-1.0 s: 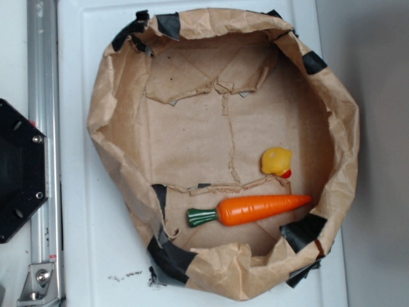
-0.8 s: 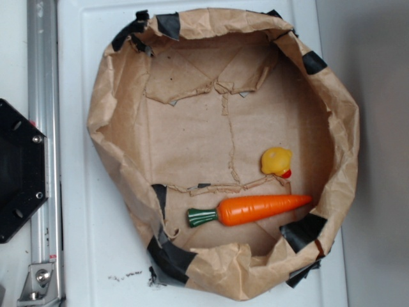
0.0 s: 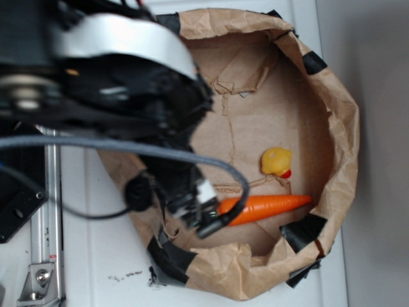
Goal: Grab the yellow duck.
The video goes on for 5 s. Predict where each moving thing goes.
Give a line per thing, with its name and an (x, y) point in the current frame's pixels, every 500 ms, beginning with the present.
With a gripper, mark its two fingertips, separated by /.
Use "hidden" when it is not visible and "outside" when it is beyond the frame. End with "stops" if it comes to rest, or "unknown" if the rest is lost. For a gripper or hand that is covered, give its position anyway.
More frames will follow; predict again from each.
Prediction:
yellow rubber duck: (277, 162) (277, 162) (277, 162) (277, 162) hidden hidden (288, 153) (280, 171) hidden hidden hidden
orange toy carrot: (248, 210) (248, 210) (248, 210) (248, 210) (248, 210) (248, 210) (248, 210) (241, 209) (214, 223) stops
robot's right gripper: (158, 112)/(197, 180) (216, 112)/(253, 167) (217, 112)/(254, 167) (241, 120)/(277, 166) (254, 115)/(291, 159) (261, 108)/(299, 151) (266, 108)/(303, 150) (262, 146)/(291, 192) (257, 147)/(285, 194) (273, 141)/(299, 188) (279, 150)/(297, 183)

